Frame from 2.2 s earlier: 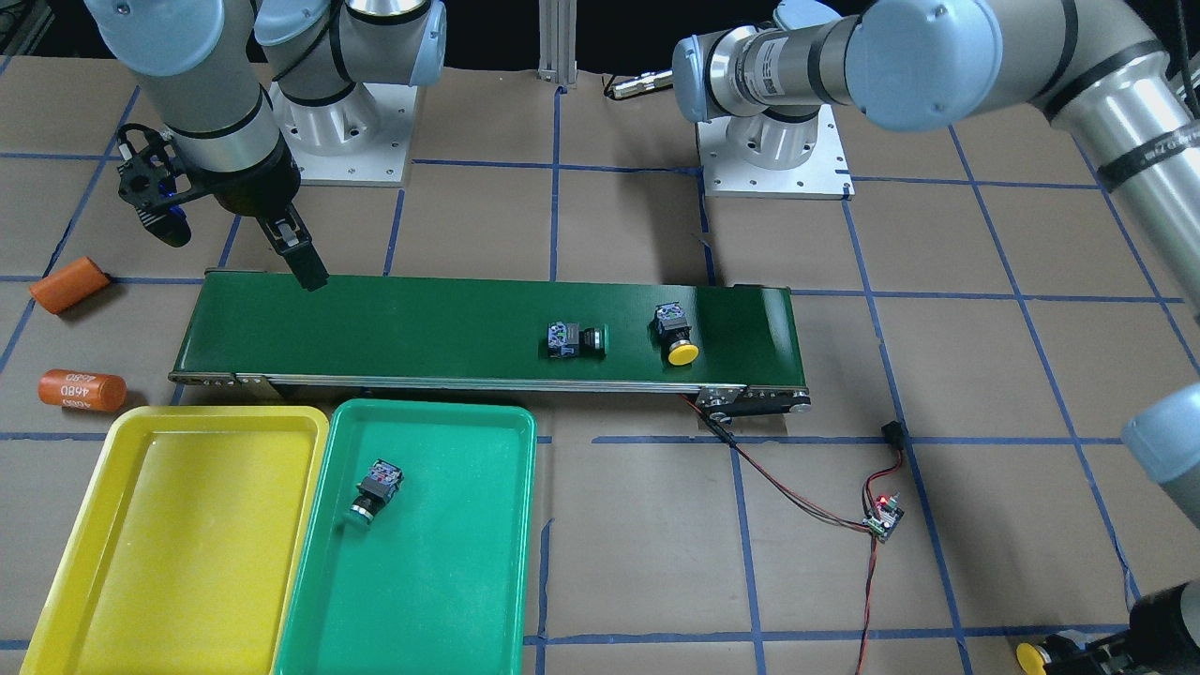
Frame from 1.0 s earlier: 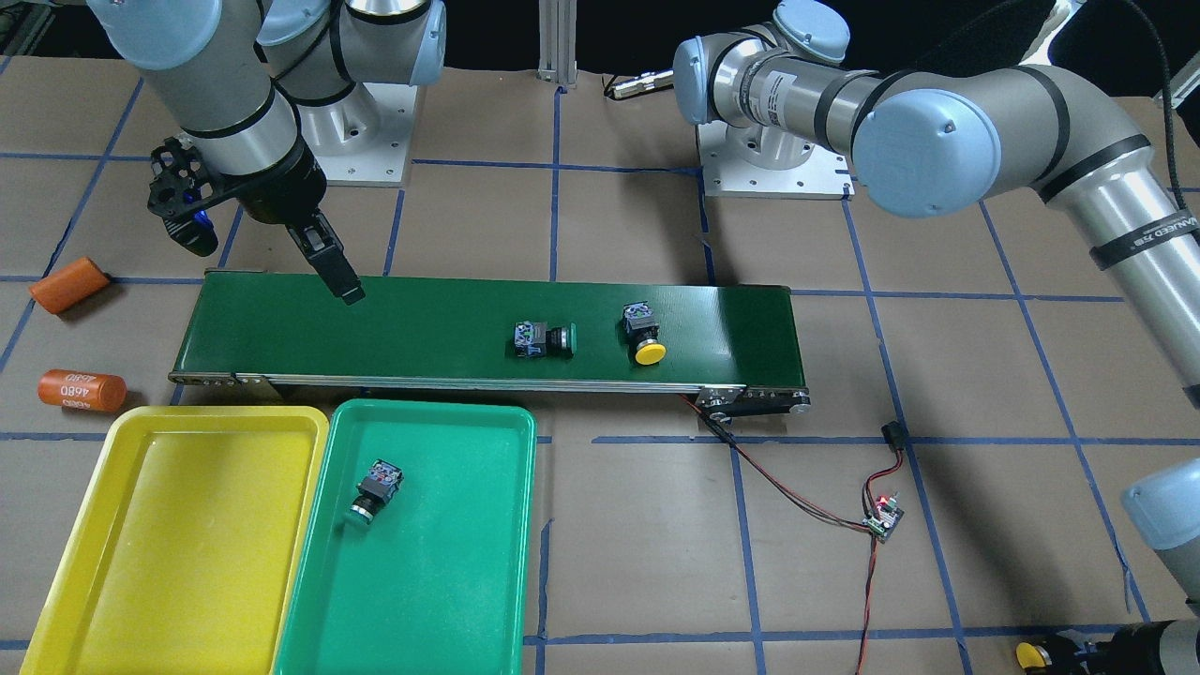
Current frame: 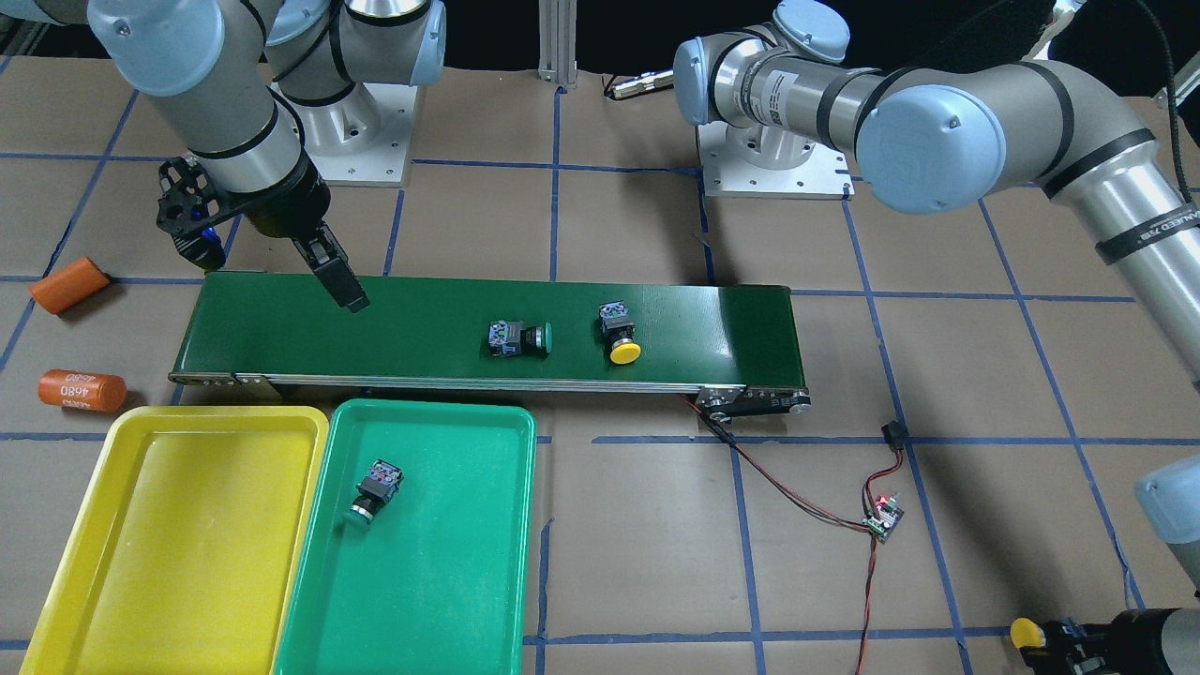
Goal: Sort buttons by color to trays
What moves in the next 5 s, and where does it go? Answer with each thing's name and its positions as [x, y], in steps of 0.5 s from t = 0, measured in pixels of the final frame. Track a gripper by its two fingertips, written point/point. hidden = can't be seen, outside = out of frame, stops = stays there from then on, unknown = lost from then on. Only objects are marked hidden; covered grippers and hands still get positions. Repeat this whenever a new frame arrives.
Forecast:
green push button: [519, 339] [507, 338] [495, 337] [483, 337] [471, 337] [459, 337] [447, 336] [435, 336] [423, 362] [411, 394] [451, 430]
yellow push button: [619, 332] [606, 332] [594, 332] [581, 332] [569, 332] [557, 332] [545, 331] [532, 330] [520, 330] [507, 330] [495, 330]
yellow push button: [1046, 639] [1047, 638] [1047, 637] [1045, 635] [1042, 633] [1041, 632] [1041, 631] [1041, 630] [1036, 621] [1030, 610] [968, 543]
robot's left gripper: [1082, 637]/[1027, 657] [1072, 635]/[1028, 651] [1066, 635]/[1031, 647] [1070, 633]/[1039, 643] [1068, 624]/[1049, 629] [1103, 632]/[1047, 631] [1117, 629]/[1040, 616] [1088, 635]/[1016, 623] [1078, 636]/[1008, 626] [1061, 628]/[1005, 620] [1017, 542]/[958, 543]
robot's right gripper: [360, 303]/[330, 251] [372, 304]/[345, 251] [380, 306]/[355, 253] [390, 314]/[366, 263] [416, 333]/[390, 283] [427, 341]/[399, 292] [431, 347]/[403, 297] [432, 351]/[405, 303] [422, 349]/[408, 325] [407, 388]/[393, 364] [405, 464]/[374, 415]

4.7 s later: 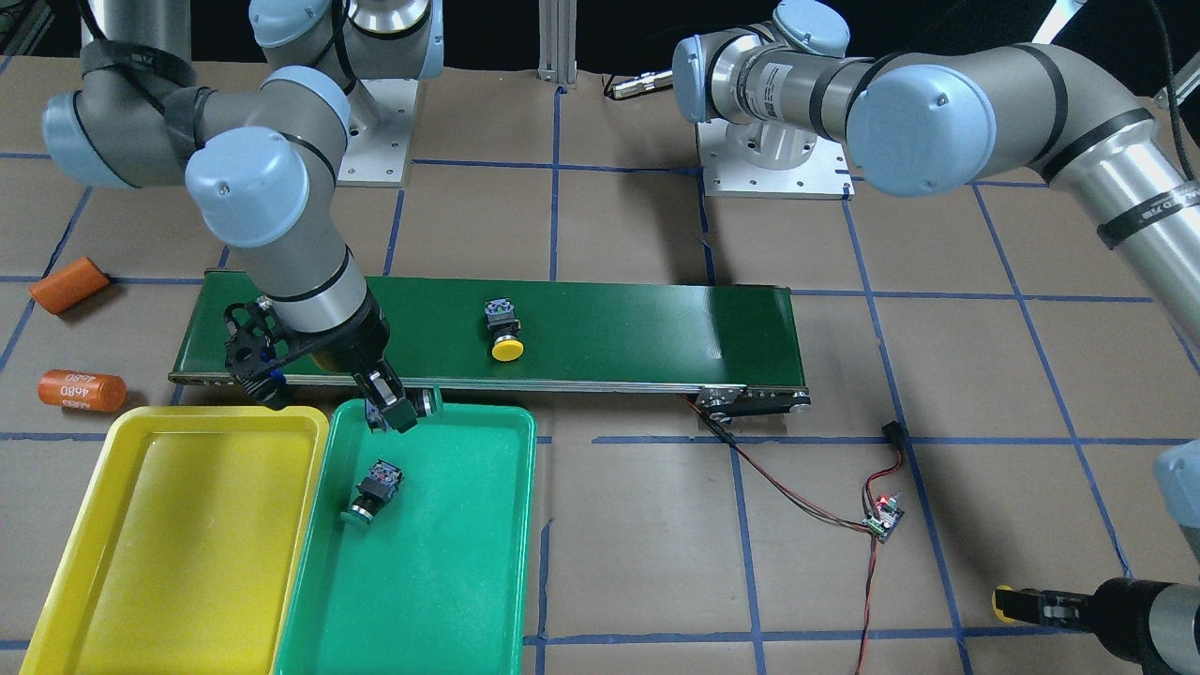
green push button: [407, 405] [475, 444] stops
yellow push button: [503, 330] [491, 330] [480, 329] [468, 328] [455, 328] [442, 328] [429, 328] [417, 328] [406, 328] [357, 354] [268, 408]
yellow push button: [1027, 606] [935, 508] [872, 401] [816, 348] [762, 346] [728, 334] [712, 324] [700, 323] [687, 323] [675, 323] [663, 323]
robot's left gripper: [1054, 604]/[998, 600] [976, 506]/[913, 507] [905, 382]/[843, 382] [836, 343]/[780, 343] [772, 349]/[719, 349] [773, 337]/[706, 335] [797, 325]/[723, 324] [847, 286]/[761, 284] [883, 274]/[793, 276] [885, 268]/[794, 269] [886, 253]/[794, 253]
robot's right gripper: [406, 419]/[390, 395] [402, 467]/[367, 413] [369, 368]/[305, 332] [372, 302]/[288, 292] [374, 300]/[291, 292] [389, 301]/[313, 293] [416, 311]/[345, 306] [437, 312]/[369, 308] [441, 312]/[376, 308] [412, 317]/[380, 315] [356, 349]/[320, 344]

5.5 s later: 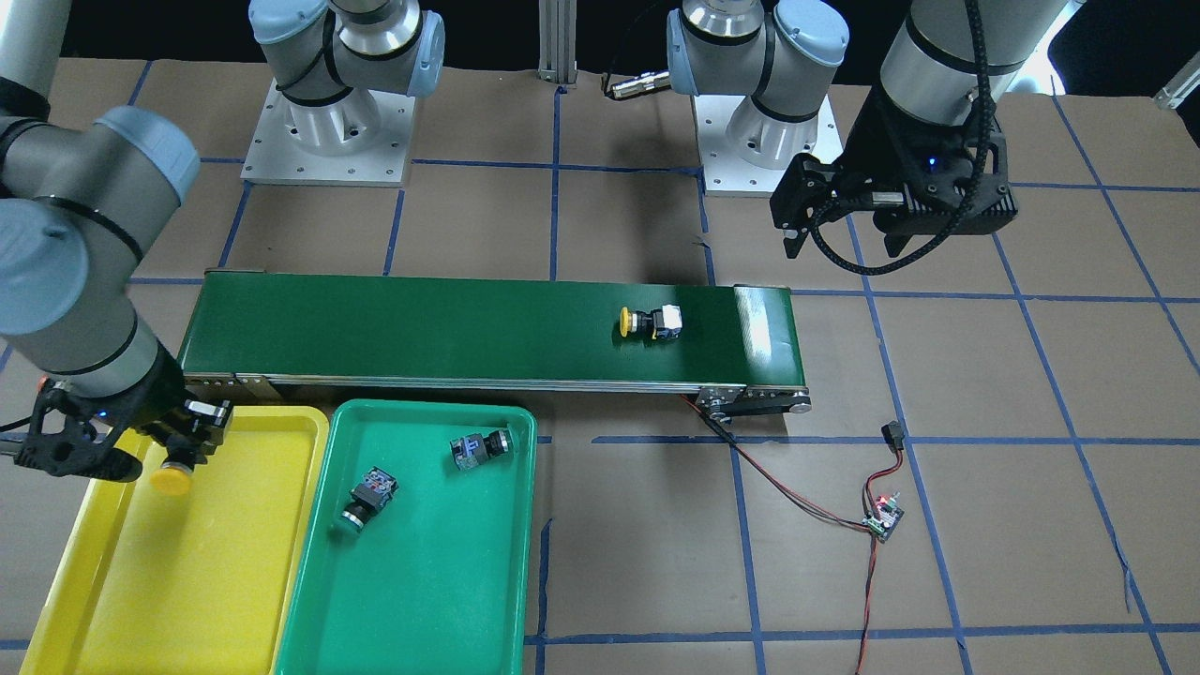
yellow push button: [178, 463] [193, 497] stops
yellow push button: [651, 323] [639, 323] [626, 323] [614, 323] [602, 322] [589, 322] [576, 321] [563, 321] [549, 321] [535, 321] [522, 321]
robot's right gripper: [215, 440]/[176, 434] [197, 425]/[117, 413] [226, 301]/[139, 286] [256, 277]/[172, 265] [262, 274]/[179, 262] [264, 272]/[182, 259] [255, 262]/[197, 217] [264, 277]/[229, 220] [296, 286]/[272, 226] [317, 291]/[295, 229] [322, 300]/[306, 238]

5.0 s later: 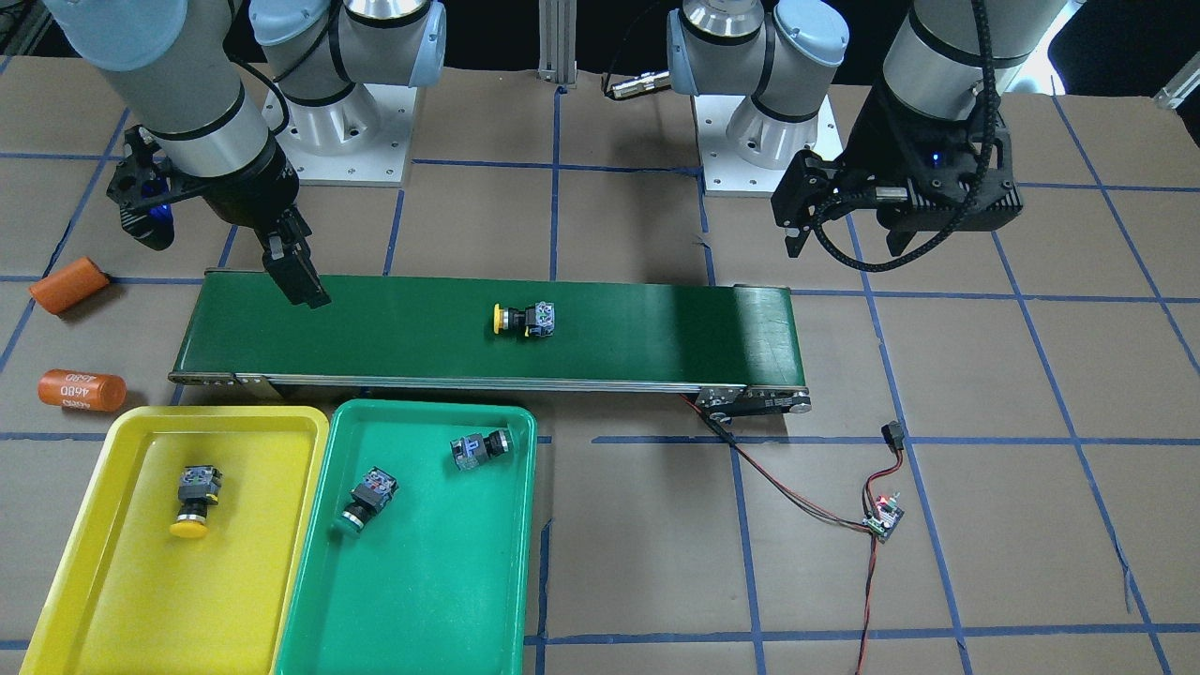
yellow push button: [523, 321] [509, 319] [496, 319] [482, 319] [468, 319] [454, 319] [439, 319] [423, 321] [407, 324] [380, 336] [308, 388]
robot's right gripper: [321, 299]/[304, 237] [360, 310]/[344, 252] [383, 309]/[368, 251] [397, 303]/[383, 246] [408, 300]/[395, 243] [435, 316]/[422, 260] [435, 327]/[423, 270] [424, 340]/[411, 283] [417, 340]/[406, 293] [390, 337]/[386, 313] [342, 361]/[332, 338]

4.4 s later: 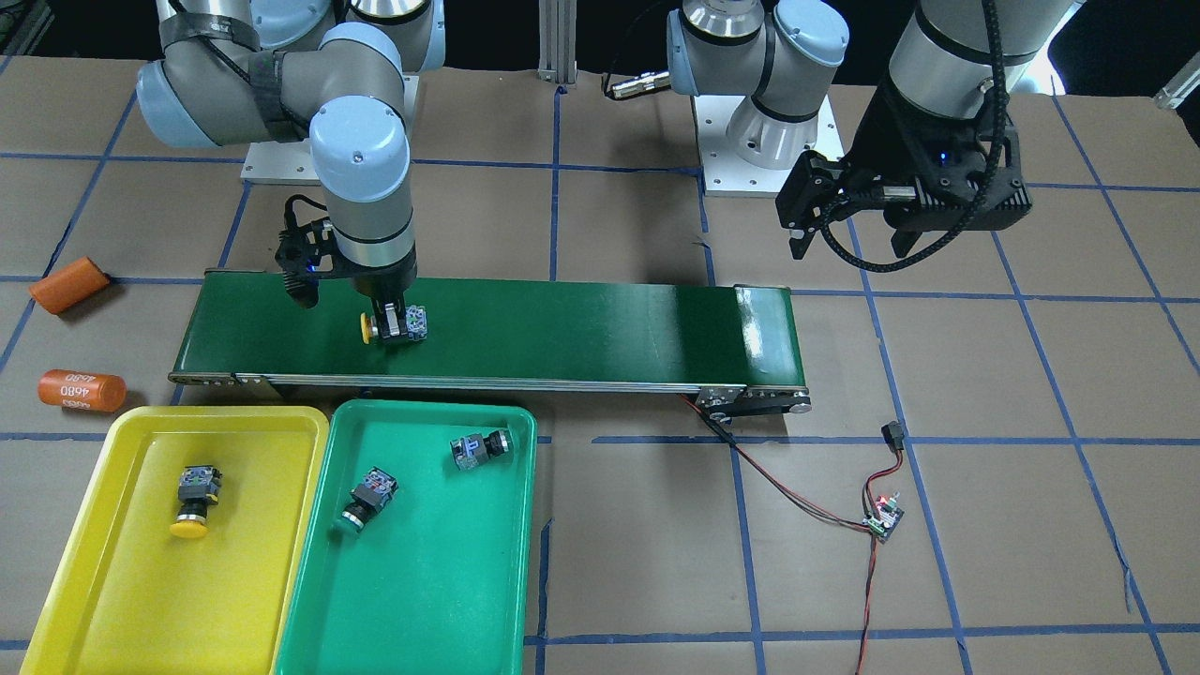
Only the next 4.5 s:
yellow push button: [394, 326] [323, 378] [251, 429] [226, 480] [234, 508] stops
robot's right gripper: [395, 336]/[390, 312] [361, 351]/[354, 328] [246, 424]/[230, 402] [209, 482]/[175, 444] [208, 386]/[152, 333] [262, 264]/[190, 223] [303, 260]/[229, 226] [339, 244]/[256, 232] [361, 208]/[280, 207] [337, 199]/[250, 196]

